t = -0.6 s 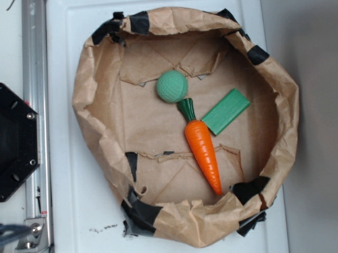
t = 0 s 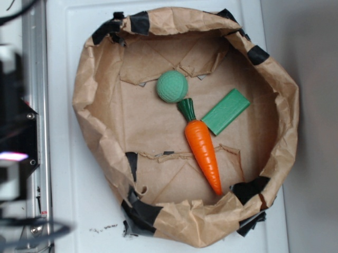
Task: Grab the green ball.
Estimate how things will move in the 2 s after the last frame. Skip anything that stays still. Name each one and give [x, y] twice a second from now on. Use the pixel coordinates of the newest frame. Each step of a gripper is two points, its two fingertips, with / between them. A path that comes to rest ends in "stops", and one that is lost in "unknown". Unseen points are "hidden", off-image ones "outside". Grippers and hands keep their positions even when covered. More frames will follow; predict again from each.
black robot gripper: outside [145, 74]/[189, 87] [151, 78]/[194, 94] [160, 80]/[195, 95] [168, 80]/[196, 93]

